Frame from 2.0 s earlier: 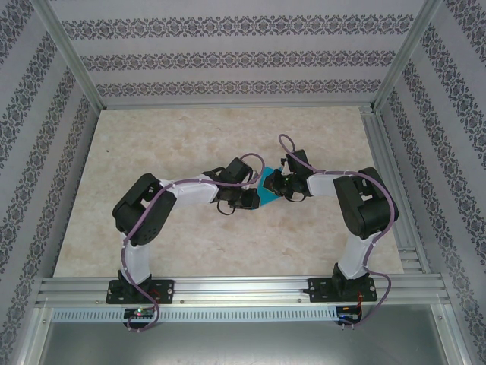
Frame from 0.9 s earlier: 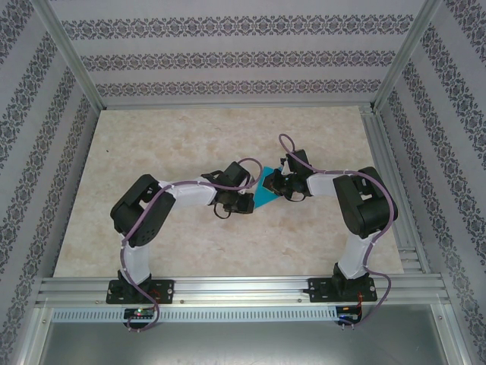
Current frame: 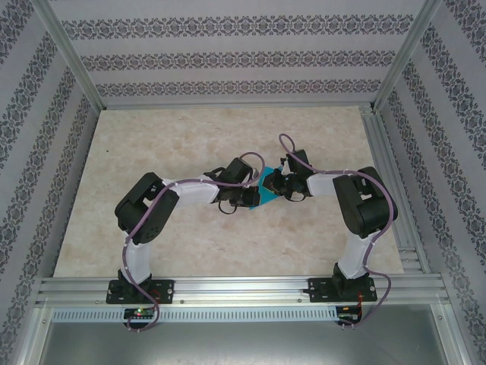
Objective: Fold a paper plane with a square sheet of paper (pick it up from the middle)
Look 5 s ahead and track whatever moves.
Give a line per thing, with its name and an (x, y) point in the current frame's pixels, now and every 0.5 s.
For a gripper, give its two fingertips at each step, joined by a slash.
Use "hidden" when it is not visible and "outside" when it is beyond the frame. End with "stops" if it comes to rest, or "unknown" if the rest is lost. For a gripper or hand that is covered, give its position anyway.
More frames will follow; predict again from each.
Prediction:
robot's left gripper: (257, 202)/(257, 202) (256, 203)/(256, 203) (256, 203)/(256, 203) (257, 196)/(258, 196) (256, 199)/(257, 199) (256, 200)/(257, 200) (256, 200)/(256, 200) (256, 201)/(256, 201) (256, 201)/(257, 201) (255, 201)/(258, 201) (244, 195)/(253, 195)
robot's right gripper: (263, 186)/(265, 188) (263, 186)/(266, 187) (261, 191)/(262, 191) (262, 192)/(263, 192) (264, 190)/(265, 191) (272, 182)/(273, 183) (271, 174)/(272, 175) (266, 179)/(267, 180) (277, 171)/(278, 172) (290, 161)/(293, 165) (270, 178)/(278, 184)

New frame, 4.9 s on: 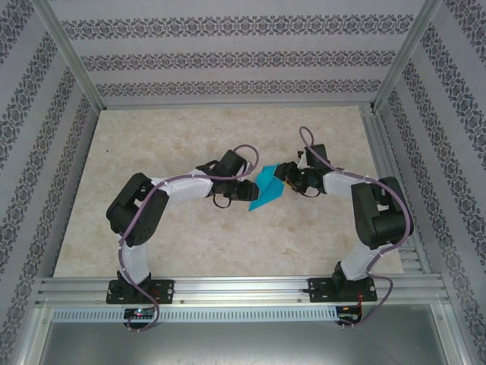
teal folded paper: (267, 186) (265, 185) (259, 173) (254, 159) (251, 152) (251, 155) (251, 158) hidden (220, 159) (224, 165) (229, 174)
robot's left gripper: (247, 196)/(256, 196) (240, 195)/(251, 194) (228, 191)/(245, 185) (235, 174)/(248, 167) (243, 170)/(249, 165) (245, 168)/(248, 166) (243, 169)/(244, 169) (222, 166)/(224, 166) (207, 165)/(209, 166) (221, 176)/(223, 178) (228, 186)/(238, 194)
robot's right gripper: (274, 174)/(282, 181) (263, 180)/(269, 185) (259, 173)/(259, 174) (253, 150)/(253, 150) (252, 147)/(252, 148) (252, 149)/(252, 150) (266, 150)/(270, 156) (283, 158)/(298, 167) (295, 164)/(312, 175) (302, 168)/(318, 181) (303, 169)/(318, 182)

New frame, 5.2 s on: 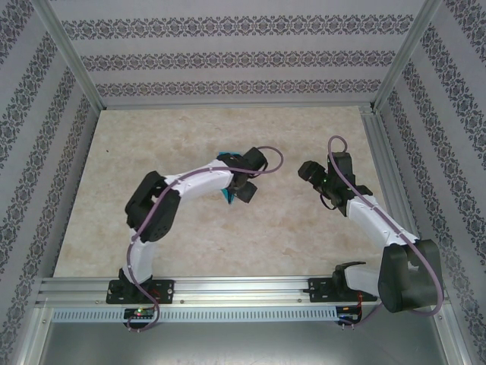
teal folded paper: (229, 174) (229, 174) (229, 175) (232, 176) (237, 182) (239, 185) stops
robot's left gripper: (230, 186)/(245, 195) (189, 181)/(213, 178) (173, 187)/(196, 177) (179, 188)/(201, 178) (192, 188)/(211, 179) (220, 196)/(232, 190) (227, 194)/(236, 189) (229, 193)/(237, 188) (233, 191)/(235, 190) (234, 191)/(235, 191) (234, 186)/(234, 186)
robot's right gripper: (302, 170)/(317, 182) (241, 172)/(254, 174) (218, 182)/(225, 183) (229, 183)/(236, 184) (233, 189)/(241, 190) (238, 195)/(245, 197) (239, 195)/(245, 196) (241, 195)/(246, 196) (241, 195)/(247, 196) (244, 193)/(255, 190) (234, 203)/(243, 196)

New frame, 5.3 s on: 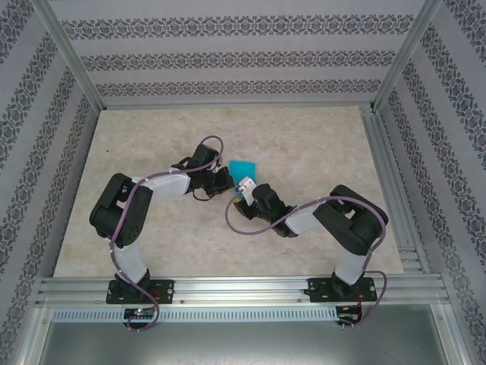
robot's left gripper: (233, 187)/(233, 187) (233, 187)/(233, 187) (223, 181)/(234, 175) (223, 179)/(233, 174) (234, 183)/(240, 181) (242, 179)/(247, 177) stops
robot's right gripper: (236, 201)/(244, 194) (239, 199)/(243, 196) (243, 196)/(243, 196) (247, 190)/(248, 190) (249, 190)/(250, 190) (248, 190)/(250, 191) (249, 190)/(250, 190) (248, 190)/(250, 190) (247, 189)/(250, 190) (250, 192)/(254, 193) (250, 193)/(253, 194)

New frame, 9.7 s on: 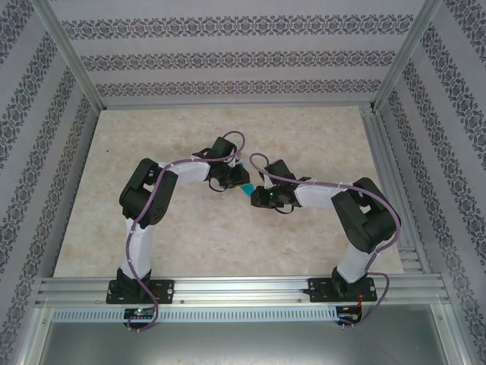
robot's left gripper: (244, 184)/(247, 183) (244, 184)/(247, 183) (244, 183)/(248, 182) (239, 178)/(244, 177) (238, 175)/(242, 174) (234, 173)/(239, 172) (219, 162)/(224, 161) (225, 160)/(230, 160) (246, 185)/(250, 184) (246, 181)/(249, 180) (242, 178)/(246, 178)

